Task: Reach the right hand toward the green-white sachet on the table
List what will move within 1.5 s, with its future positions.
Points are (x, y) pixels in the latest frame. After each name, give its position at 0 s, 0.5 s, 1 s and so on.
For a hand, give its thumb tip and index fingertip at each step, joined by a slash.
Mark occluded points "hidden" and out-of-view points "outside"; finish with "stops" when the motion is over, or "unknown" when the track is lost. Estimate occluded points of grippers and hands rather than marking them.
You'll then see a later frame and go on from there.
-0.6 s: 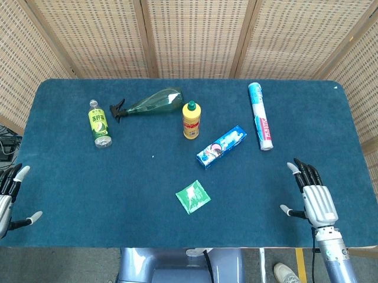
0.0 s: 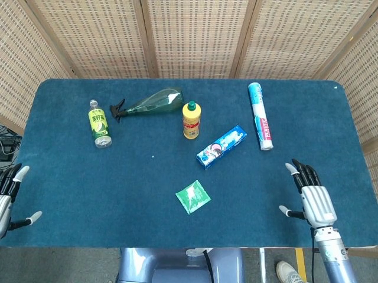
right robot hand: (280, 206)/(286, 164) (274, 206)/(277, 164) (250, 201)/(246, 165) (219, 210)/(206, 184)

